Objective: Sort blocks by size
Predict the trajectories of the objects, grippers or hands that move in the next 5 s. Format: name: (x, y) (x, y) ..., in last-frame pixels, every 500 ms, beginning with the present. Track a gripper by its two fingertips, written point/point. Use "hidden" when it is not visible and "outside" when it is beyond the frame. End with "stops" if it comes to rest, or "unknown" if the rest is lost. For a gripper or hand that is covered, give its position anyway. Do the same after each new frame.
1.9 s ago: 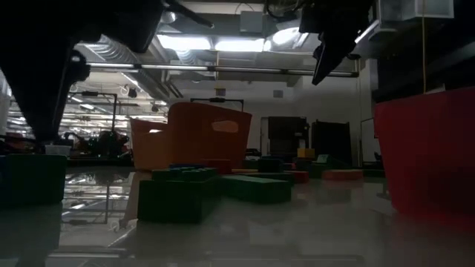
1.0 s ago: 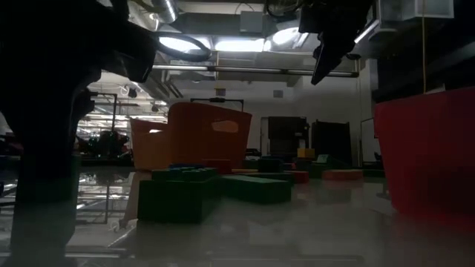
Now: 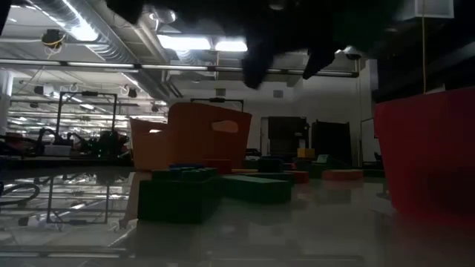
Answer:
dark green block: (270, 165) (270, 165) (270, 165) (270, 165) (270, 165) (270, 165) (270, 165) (271, 164) (276, 158) (314, 113) hidden
robot's left gripper: (366, 27)/outside (421, 61)/(456, 24) (305, 49)/(312, 26) (224, 34)/(225, 27) (176, 73)/(174, 71) (161, 96)/(157, 97) (161, 98)/(157, 99) (161, 97)/(157, 98) stops
robot's right gripper: (308, 68)/(306, 75) (309, 64)/(306, 73) (295, 64)/(290, 74) (271, 112)/(269, 114) (260, 144)/(263, 143) (262, 144)/(267, 148) (265, 154)/(269, 154) (268, 168)/(272, 165) (269, 160)/(270, 160) (296, 95)/(296, 98) (426, 42)/(414, 54)

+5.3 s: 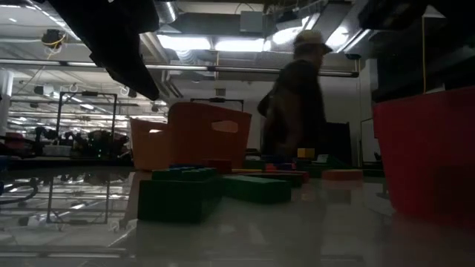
robot's left gripper: (157, 99)/(157, 95) (110, 102)/(93, 89) (43, 81)/outside outside outside outside outside outside outside outside outside
robot's right gripper: outside outside/(462, 53) outside/(435, 59) (465, 29)/(417, 56) (466, 30)/(415, 55) (460, 27)/(409, 54) (459, 26)/(408, 53) (457, 22)/(406, 51) (456, 22)/(405, 50) (456, 21)/(405, 50) (429, 32)/(386, 53)

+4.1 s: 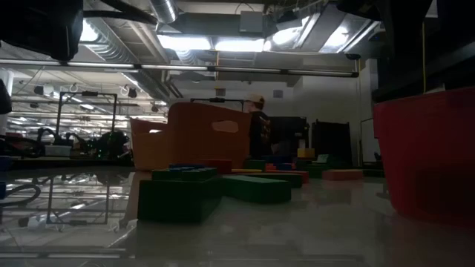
large green block: hidden hidden hidden (135, 36) (323, 33) (402, 61) hidden hidden hidden hidden hidden
robot's left gripper: outside outside outside (172, 54)/(168, 30) (347, 29)/(353, 6) (437, 50)/(459, 33) (437, 57)/(468, 32) (370, 68)/(385, 48) (288, 66)/(289, 52) (260, 56)/(257, 44) (211, 29)/(207, 17)
robot's right gripper: (456, 22)/(405, 50) (456, 21)/(405, 50) (429, 36)/(384, 54) (410, 79)/(382, 82) (385, 68)/(365, 67) (376, 85)/(367, 82) (374, 138)/(373, 135) (367, 143)/(369, 143) (373, 166)/(372, 164) (379, 183)/(377, 181) (362, 160)/(362, 160)

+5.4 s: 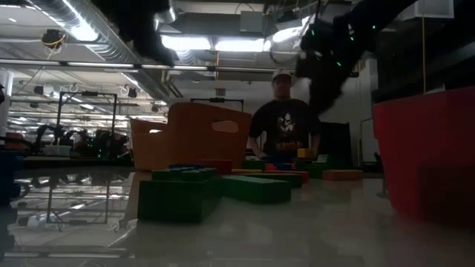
orange plastic basket: (191, 138) (191, 138) (191, 138) (186, 137) (158, 134) (145, 138) (140, 141) (140, 141) (145, 141) (157, 140) (163, 139)
robot's left gripper: (173, 68)/(170, 61) (167, 96)/(165, 90) (174, 87)/(172, 77) (214, 81)/(208, 69) (216, 134)/(212, 127) (222, 130)/(217, 124) (138, 88)/(131, 69) (39, 117)/(43, 113) (76, 120)/(80, 125) (108, 111)/(115, 117) (129, 107)/(137, 112)
robot's right gripper: (304, 117)/(304, 119) (241, 59)/(243, 62) (229, 75)/(232, 78) (234, 68)/(236, 72) (253, 78)/(256, 81) (256, 81)/(258, 83) (248, 90)/(251, 92) (229, 98)/(233, 101) (218, 116)/(221, 120) (213, 108)/(216, 111) (233, 118)/(237, 119)

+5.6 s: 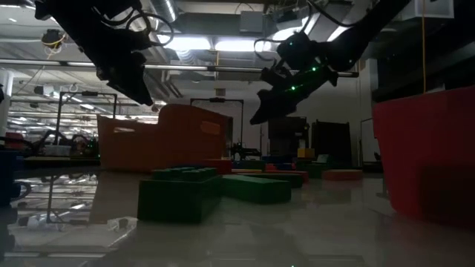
robot's right gripper: (252, 119)/(257, 119) (243, 100)/(249, 102) (231, 117)/(238, 118) (234, 136)/(237, 136) (238, 154)/(241, 152) (238, 158)/(241, 157) (239, 160)/(242, 160) (238, 159)/(241, 159) (241, 160)/(243, 160) stops

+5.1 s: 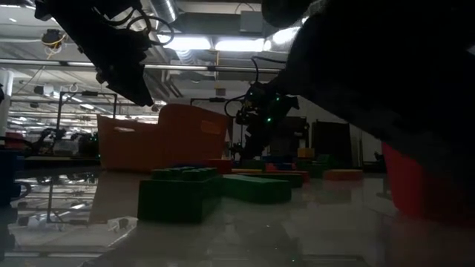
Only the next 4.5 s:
robot's left gripper: (145, 105)/(152, 105) (145, 105)/(152, 105) (145, 105)/(152, 105) (145, 105)/(152, 105) (145, 105)/(152, 105) (145, 105)/(152, 105) (145, 106)/(151, 106) (148, 99)/(153, 98) (147, 93)/(150, 88) (105, 121)/(110, 119)
robot's right gripper: (243, 162)/(244, 162) (255, 169)/(256, 170) (248, 153)/(249, 152) (241, 151)/(249, 151) (236, 157)/(246, 158) (236, 161)/(247, 163) (230, 163)/(240, 166) (236, 165)/(242, 168) (248, 156)/(252, 157) (260, 116)/(264, 118)

